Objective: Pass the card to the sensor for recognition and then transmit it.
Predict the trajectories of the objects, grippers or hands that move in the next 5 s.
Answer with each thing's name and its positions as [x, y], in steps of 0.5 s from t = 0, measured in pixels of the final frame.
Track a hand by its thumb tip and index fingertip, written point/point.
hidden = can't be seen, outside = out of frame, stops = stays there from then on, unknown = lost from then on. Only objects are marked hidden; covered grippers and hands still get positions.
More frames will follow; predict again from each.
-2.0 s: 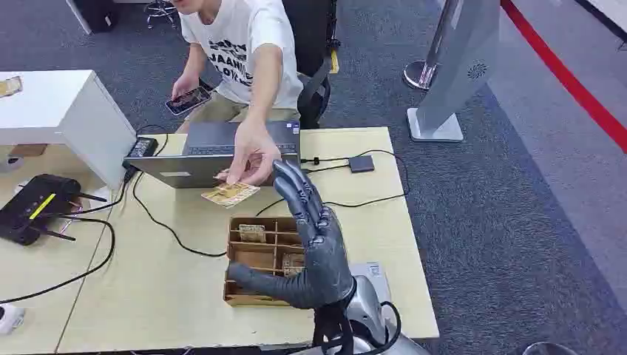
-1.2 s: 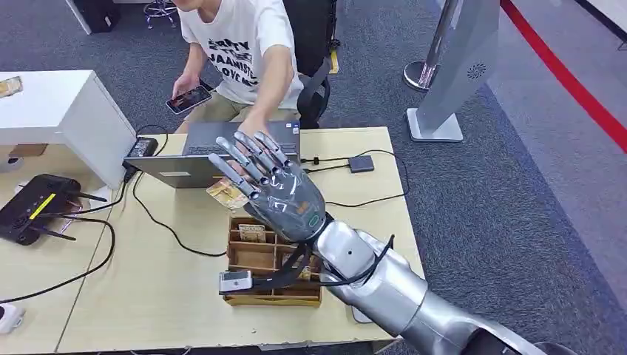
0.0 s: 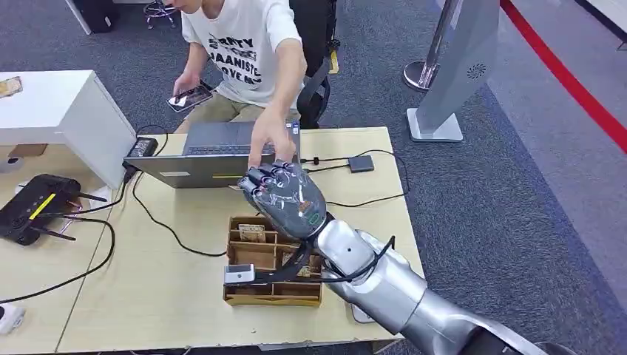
yellow patterned card: [255, 188] [248, 203] [283, 226] [317, 249] [345, 256] [360, 259] [368, 267] [371, 273] [372, 276] [372, 280] [371, 284]
robot hand: [250, 196]/[241, 184] [251, 204]/[251, 186] [289, 225]/[290, 210] [326, 247]/[330, 234] [354, 253]/[359, 241] [369, 256]/[375, 245] [376, 265]/[383, 253] [378, 270]/[386, 259] [379, 273]/[387, 262] [379, 277]/[387, 266] [379, 280]/[387, 269]
human hand on the left: [176, 98]/[184, 103] [174, 90]/[186, 100] [175, 90]/[187, 100] [176, 90]/[187, 100] [176, 90]/[187, 100] [176, 90]/[187, 100] [176, 90]/[187, 100] [184, 91]/[191, 102] stops
human hand on the right: [253, 168]/[278, 167] [238, 74]/[247, 76] [266, 97]/[272, 101] [294, 121]/[297, 127] [299, 126]/[301, 133] stops

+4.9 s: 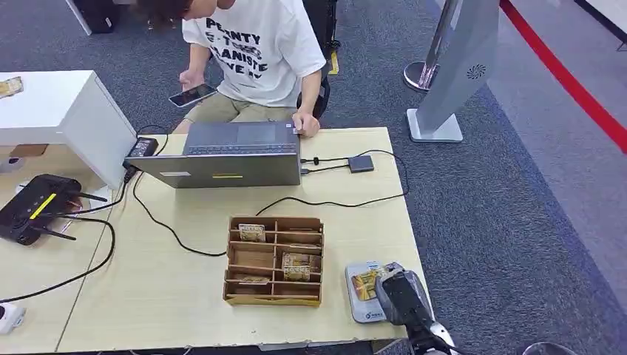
yellow patterned card: [371, 283] [371, 284] [370, 284] [369, 284] [368, 284] [368, 284] [368, 284] [368, 284] [372, 269] [374, 247] [352, 217]
black smartphone: [192, 95] [201, 104] stops
robot hand: [379, 279]/[387, 269] [378, 280]/[386, 270] [377, 280]/[385, 269] [376, 280]/[383, 269] [376, 280]/[383, 269] [376, 280]/[383, 269] [376, 280]/[383, 269] [375, 280]/[382, 269] [380, 267]/[387, 256] [382, 248]/[390, 236] [359, 219]/[367, 205]
human hand on the left: [186, 88]/[189, 101] [192, 99]/[198, 108] stops

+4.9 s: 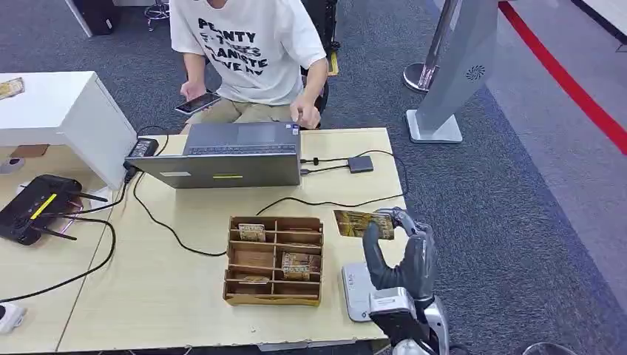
yellow patterned card: [363, 225] [305, 184] [291, 161] [297, 147] [334, 140] [335, 151] stops
robot hand: [372, 227]/[382, 213] [308, 188]/[309, 173] [294, 175]/[282, 161] [284, 178]/[264, 154] [268, 215]/[245, 175] [266, 248]/[262, 200] [271, 259]/[278, 236] [274, 263]/[273, 243] [287, 258]/[286, 244] [301, 253]/[298, 227] [303, 250]/[295, 220]
human hand on the right: [295, 120]/[304, 124] [263, 131]/[279, 151] [270, 148]/[281, 155] [285, 143]/[298, 147] [332, 134]/[341, 136] [331, 146]/[342, 148] stops

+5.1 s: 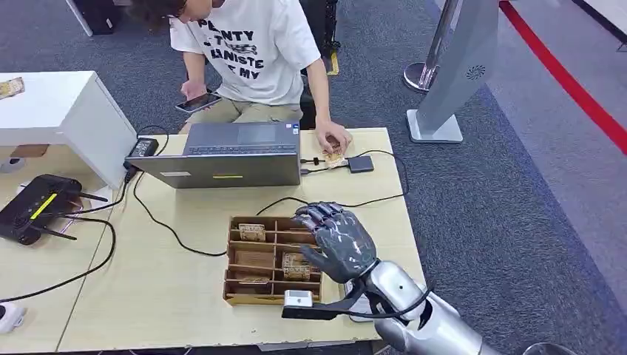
yellow patterned card: [302, 231] hidden hidden hidden [302, 233] [303, 238] [304, 243] [304, 245] [304, 245] [303, 243] [301, 239]
robot hand: [303, 249]/[294, 220] [295, 257]/[285, 225] [294, 262]/[283, 232] [300, 258]/[293, 236] [307, 255]/[302, 238] [312, 253]/[308, 238] [316, 251]/[313, 239] [315, 249]/[313, 241] [315, 248]/[313, 241] [315, 247]/[312, 238] [315, 244]/[312, 235]

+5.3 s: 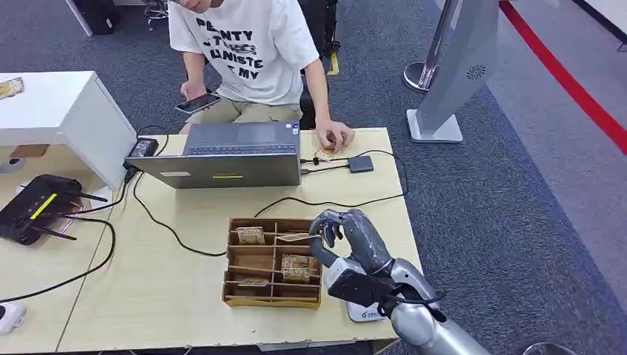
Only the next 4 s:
yellow patterned card: [300, 237] [296, 223] [287, 185] [279, 158] [271, 160] [288, 160] [312, 159] [335, 159] [337, 160]
robot hand: [315, 242]/[312, 232] [312, 227]/[311, 218] [301, 189]/[301, 180] [290, 164]/[291, 154] [283, 170]/[282, 157] [298, 191]/[276, 176] [317, 215]/[271, 198] [336, 240]/[266, 220] [334, 213]/[262, 194]
human hand on the right: [328, 146]/[338, 149] [322, 142]/[330, 145] [289, 128]/[301, 136] [271, 140]/[280, 159] [269, 154]/[278, 160] [289, 155]/[297, 157] [314, 153]/[321, 153] [339, 151]/[345, 149] [340, 149]/[346, 150]

